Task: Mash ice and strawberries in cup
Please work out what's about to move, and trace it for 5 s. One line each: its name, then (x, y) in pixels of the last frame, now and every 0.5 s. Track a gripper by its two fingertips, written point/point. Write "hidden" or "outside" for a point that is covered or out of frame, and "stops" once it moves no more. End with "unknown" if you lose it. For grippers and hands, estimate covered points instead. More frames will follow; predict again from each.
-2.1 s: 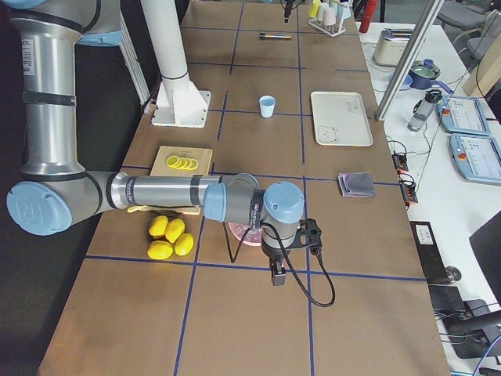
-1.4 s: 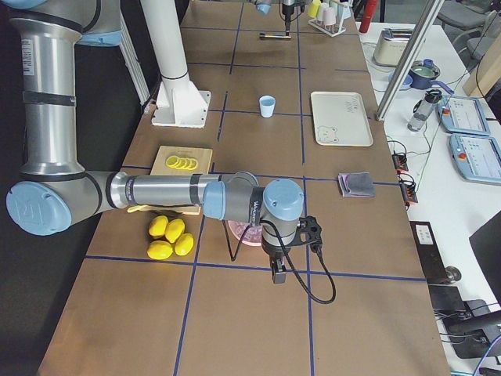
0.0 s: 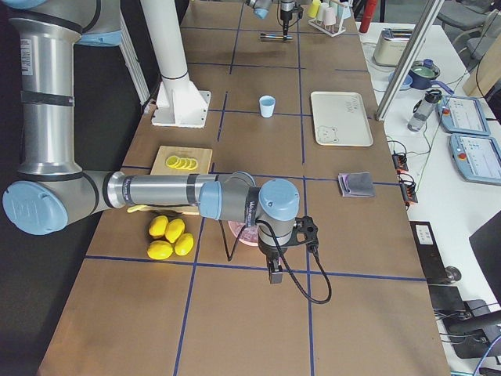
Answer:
metal muddler with black tip: (276, 36) (285, 34) (294, 33) (296, 42) (290, 59) (281, 69) (275, 78) (271, 85) (269, 89) (275, 77) (280, 68)
robot's left gripper: (288, 38)/(287, 40) (302, 31)/(300, 32) (312, 30)/(309, 30) (306, 43)/(301, 44) (300, 50)/(294, 52) (288, 61)/(282, 62) (282, 69)/(276, 70) (278, 77)/(273, 78) (275, 81)/(269, 82) (283, 68)/(277, 69) (292, 58)/(286, 59)

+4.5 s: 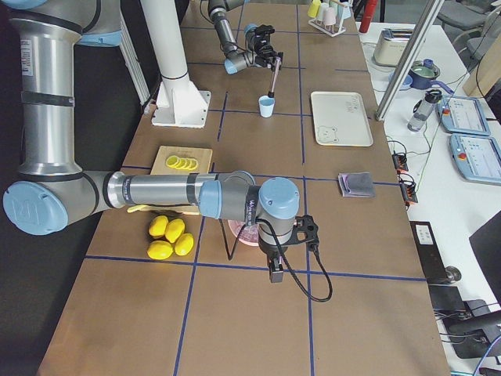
metal muddler with black tip: (275, 78) (280, 69) (285, 60) (289, 50) (285, 39) (280, 28) (278, 23) (277, 27) (276, 32) stops
robot's left gripper: (282, 69)/(276, 70) (291, 58)/(286, 59) (300, 61)/(296, 64) (304, 45)/(302, 49) (298, 24)/(297, 27) (289, 23)/(289, 26) (288, 28)/(288, 31) (286, 30)/(286, 33) (285, 27)/(285, 34) (285, 16)/(284, 23) outside

